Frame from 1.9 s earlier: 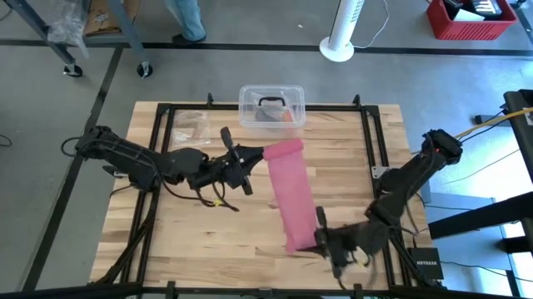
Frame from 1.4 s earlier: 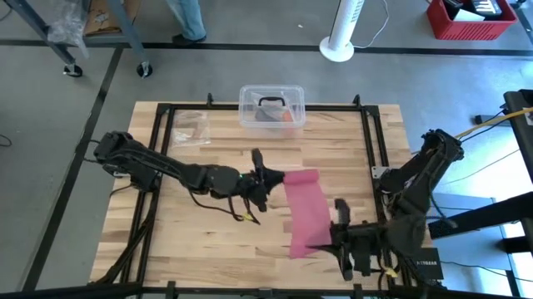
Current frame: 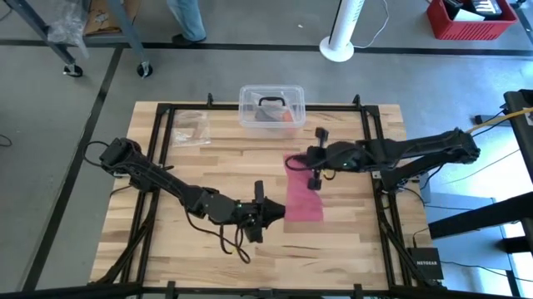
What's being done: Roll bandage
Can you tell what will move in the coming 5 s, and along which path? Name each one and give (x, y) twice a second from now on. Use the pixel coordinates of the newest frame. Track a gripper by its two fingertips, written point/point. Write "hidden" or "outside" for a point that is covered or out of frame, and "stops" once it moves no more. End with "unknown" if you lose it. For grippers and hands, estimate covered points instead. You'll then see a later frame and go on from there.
pink bandage: (303, 191) (301, 184) (302, 182) (299, 198) (295, 204) (290, 211) (288, 207) (294, 173) (294, 180) (294, 180) (291, 191)
robot's left gripper: (291, 212)/(291, 213) (288, 198)/(288, 198) (285, 196)/(285, 197) (273, 212)/(273, 213) (271, 208)/(271, 209) (265, 200)/(265, 201) (275, 175)/(275, 176) (279, 170)/(279, 171) (279, 169)/(279, 170) (279, 171)/(279, 172) (272, 198)/(271, 199)
robot's right gripper: (293, 156)/(293, 156) (297, 169)/(300, 159) (301, 166)/(307, 152) (309, 175)/(315, 162) (316, 190)/(318, 178) (322, 173)/(328, 160) (322, 199)/(322, 182) (316, 193)/(321, 177) (309, 190)/(314, 173) (303, 177)/(306, 168) (307, 153)/(307, 153)

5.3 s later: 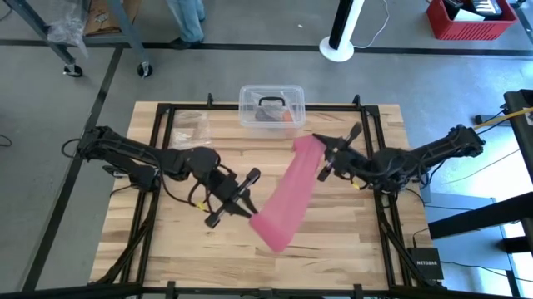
pink bandage: (288, 199) (288, 197) (304, 169) (290, 187) (286, 174) (285, 169) (284, 170) (285, 172) (292, 181) (299, 190) (306, 190)
robot's left gripper: (259, 222)/(259, 223) (251, 231)/(251, 232) (258, 215)/(257, 215) (258, 208)/(257, 209) (269, 168)/(269, 169) (271, 163)/(271, 164) (271, 162)/(271, 163) (271, 162)/(271, 163) (270, 139)/(270, 140) (283, 151)/(283, 152) (288, 195)/(288, 196)
robot's right gripper: (313, 133)/(313, 132) (328, 118)/(328, 118) (348, 97)/(348, 97) (325, 131)/(325, 131) (297, 170)/(297, 170) (294, 174)/(295, 168) (286, 186)/(287, 176) (285, 184)/(285, 182) (290, 214)/(290, 214) (298, 235)/(298, 235) (310, 178)/(310, 178)

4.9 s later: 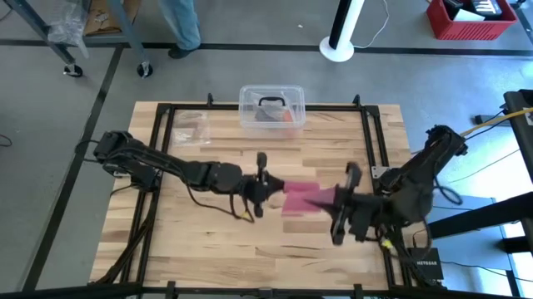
pink bandage: (304, 197) (301, 187) (294, 186) (292, 182) (290, 180) (289, 178) (287, 183) (282, 201) (283, 202) (294, 173) (296, 174)
robot's left gripper: (290, 185)/(290, 186) (283, 209)/(283, 210) (280, 196)/(280, 197) (279, 190)/(278, 190) (274, 191)/(274, 192) (272, 191)/(272, 192) (272, 193)/(272, 194) (265, 196)/(265, 197) (275, 195)/(275, 195) (281, 169)/(281, 170) (281, 169)/(281, 170)
robot's right gripper: (306, 196)/(306, 196) (308, 141)/(308, 141) (290, 165)/(290, 165) (291, 174)/(295, 162) (301, 172)/(304, 160) (299, 159)/(303, 148) (298, 161)/(302, 152) (305, 158)/(311, 151) (309, 169)/(312, 158) (317, 176)/(318, 163) (308, 182)/(309, 170)

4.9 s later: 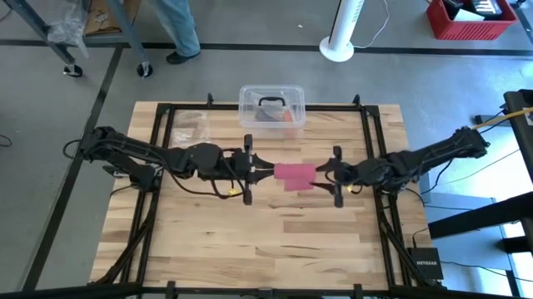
pink bandage: (296, 174) (297, 173) (298, 171) (301, 167) (302, 166) (312, 175) (316, 188) (311, 186) (303, 179) (295, 181) (294, 183)
robot's left gripper: (281, 169)/(281, 170) (282, 167)/(282, 168) (282, 166)/(282, 167) (282, 151)/(282, 152) (287, 138)/(287, 139) (298, 157)/(298, 157) (299, 202)/(299, 202) (297, 201)/(297, 202) (291, 190)/(291, 191) (282, 186)/(282, 187) (282, 187)/(282, 187)
robot's right gripper: (310, 184)/(310, 172) (303, 189)/(302, 177) (299, 182)/(299, 181) (304, 197)/(304, 197) (297, 214)/(297, 214) (307, 204)/(307, 204) (316, 165)/(316, 165) (309, 160)/(309, 159) (297, 171)/(301, 156) (291, 183)/(293, 167) (286, 184)/(288, 169)

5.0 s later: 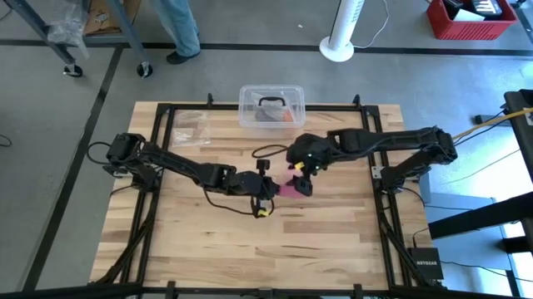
pink bandage: (294, 183) (294, 194) (296, 196) (297, 196) (297, 197) (301, 200) (305, 185) (306, 182) (310, 181) (315, 186) (309, 186)
robot's left gripper: (282, 187)/(282, 187) (282, 196)/(281, 197) (285, 190)/(285, 191) (284, 191)/(284, 192) (283, 198)/(283, 199) (286, 208)/(286, 208) (292, 183)/(292, 183) (294, 181)/(294, 182) (290, 187)/(290, 188) (292, 206)/(292, 207) (287, 213)/(286, 214)
robot's right gripper: (286, 184)/(288, 169) (310, 173)/(312, 155) (315, 197)/(315, 180) (308, 197)/(309, 180) (304, 182)/(304, 180) (307, 174)/(307, 174) (311, 185)/(311, 184) (308, 184)/(308, 184) (330, 165)/(330, 165) (332, 162)/(332, 162) (313, 161)/(313, 161)

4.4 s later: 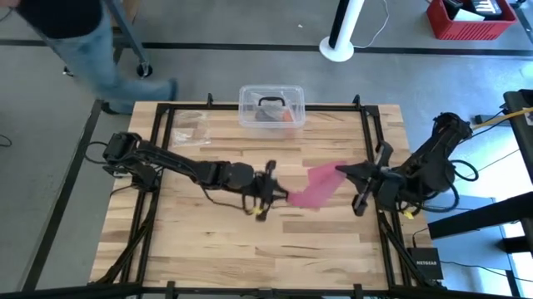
pink bandage: (316, 186) (310, 186) (305, 187) (301, 186) (301, 185) (301, 186) (301, 187) (301, 188) (299, 190) stops
robot's left gripper: (293, 198)/(292, 199) (287, 215)/(287, 216) (289, 188)/(289, 189) (288, 186)/(288, 187) (288, 186)/(289, 187) (289, 187)/(289, 188) (288, 187)/(289, 188) (289, 187)/(289, 188) (285, 186)/(286, 187) (286, 177)/(286, 178) (287, 181)/(287, 182)
robot's right gripper: (336, 167)/(336, 167) (317, 158)/(317, 158) (302, 174)/(302, 173) (301, 182)/(302, 171) (303, 186)/(303, 175) (298, 190)/(298, 179) (301, 193)/(300, 181) (299, 188)/(299, 185) (301, 196)/(301, 195) (305, 214)/(305, 214) (305, 218)/(305, 217)

